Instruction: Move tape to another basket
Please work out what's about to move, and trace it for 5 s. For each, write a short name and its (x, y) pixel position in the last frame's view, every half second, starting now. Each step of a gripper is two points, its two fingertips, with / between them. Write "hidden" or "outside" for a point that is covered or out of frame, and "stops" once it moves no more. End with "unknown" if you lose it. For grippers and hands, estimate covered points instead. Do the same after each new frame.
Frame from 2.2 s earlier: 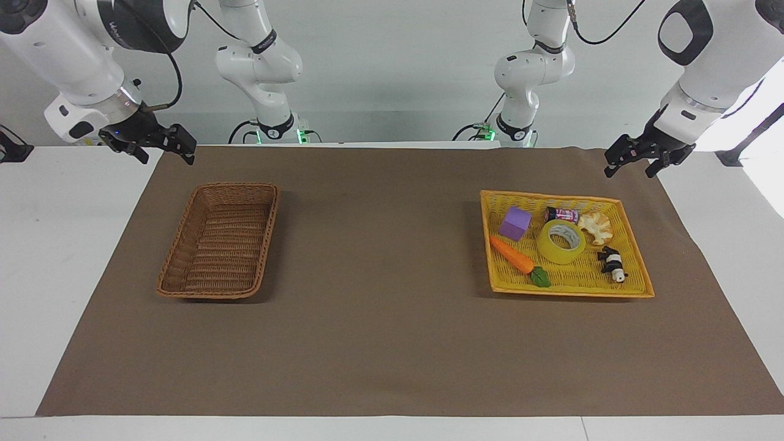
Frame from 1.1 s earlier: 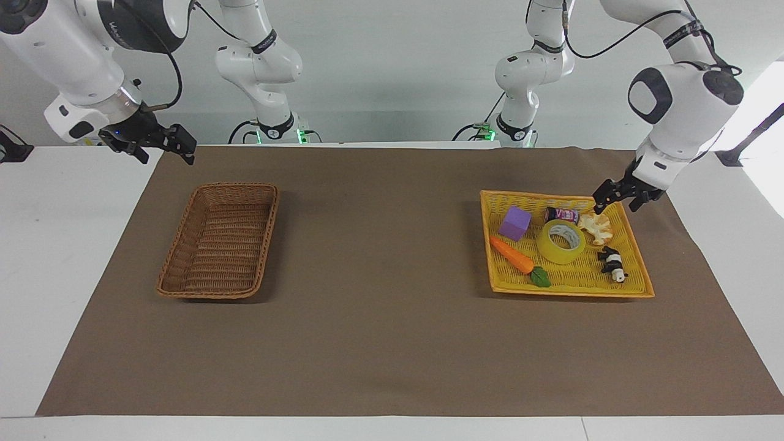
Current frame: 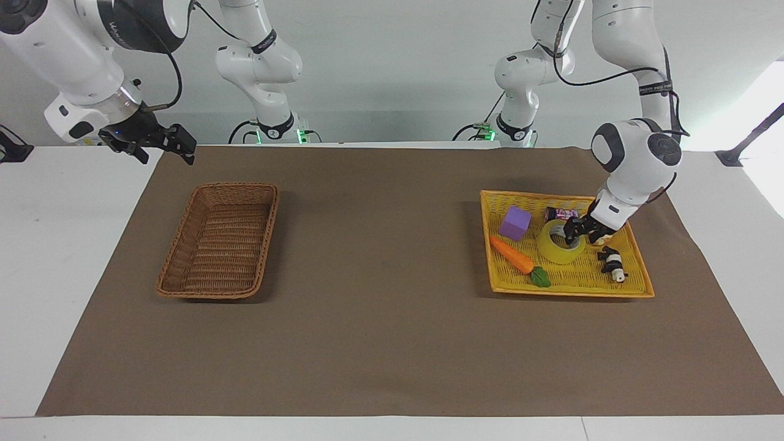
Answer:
yellow tape roll: (561, 241) (561, 242) (576, 238) (518, 228) (453, 218) (417, 199) (410, 193) (407, 190) stops
robot's left gripper: (569, 243)/(592, 242) (574, 244)/(581, 244) (586, 240)/(593, 240) (566, 233)/(572, 232) (463, 219)/(469, 218) (427, 201)/(433, 201) (421, 195)/(427, 196) (419, 193)/(425, 194) stops
robot's right gripper: (148, 160)/(190, 161) (148, 160)/(190, 161) (148, 160)/(190, 161) (148, 160)/(190, 161) (148, 160)/(190, 161) (147, 160)/(190, 161) (152, 161)/(193, 161) (223, 166)/(252, 151) (297, 173)/(323, 153) (345, 186)/(373, 167) (363, 185)/(391, 168)

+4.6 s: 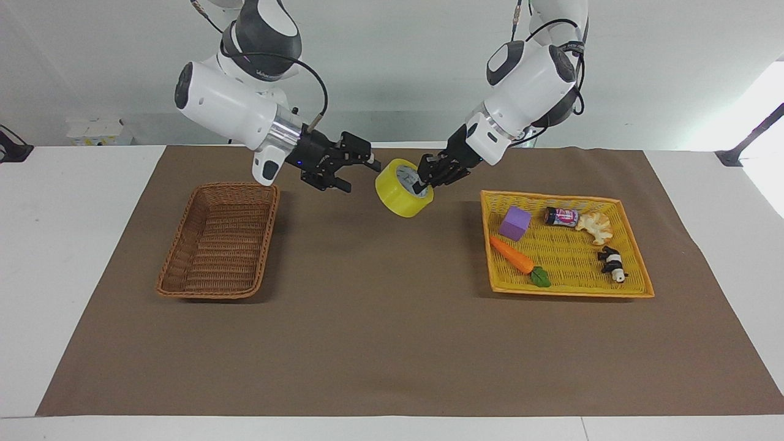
yellow tape roll: (404, 187) (404, 187) (404, 187) (404, 187) (404, 187) (394, 192) (333, 205) (269, 215) (243, 219) (237, 221) (232, 226)
robot's left gripper: (416, 191)/(422, 192) (416, 191)/(422, 192) (416, 191)/(422, 192) (416, 191)/(422, 191) (415, 190)/(421, 191) (411, 184)/(428, 187) (488, 182)/(514, 179) (614, 188)/(645, 181) (626, 186)/(661, 180) stops
robot's right gripper: (351, 188)/(379, 169) (365, 185)/(394, 168) (378, 186)/(407, 169) (380, 187)/(404, 173) (385, 188)/(402, 177) (379, 192)/(395, 182) (318, 206)/(332, 196) (243, 213)/(254, 205) (231, 217)/(241, 208) (225, 221)/(235, 213) (200, 226)/(220, 212)

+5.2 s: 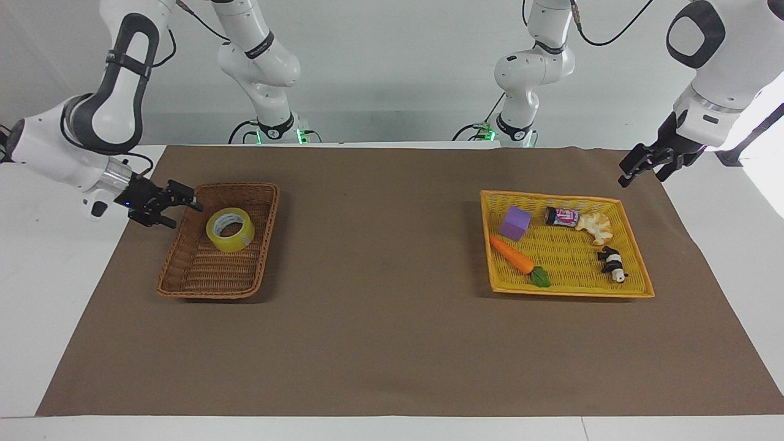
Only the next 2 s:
robot's left gripper: (624, 184)/(659, 178) (630, 182)/(666, 177) (627, 178)/(662, 173) (618, 174)/(654, 169) (610, 172)/(647, 170)
robot's right gripper: (176, 225)/(201, 209) (156, 189)/(193, 179) (144, 152)/(184, 156) stops

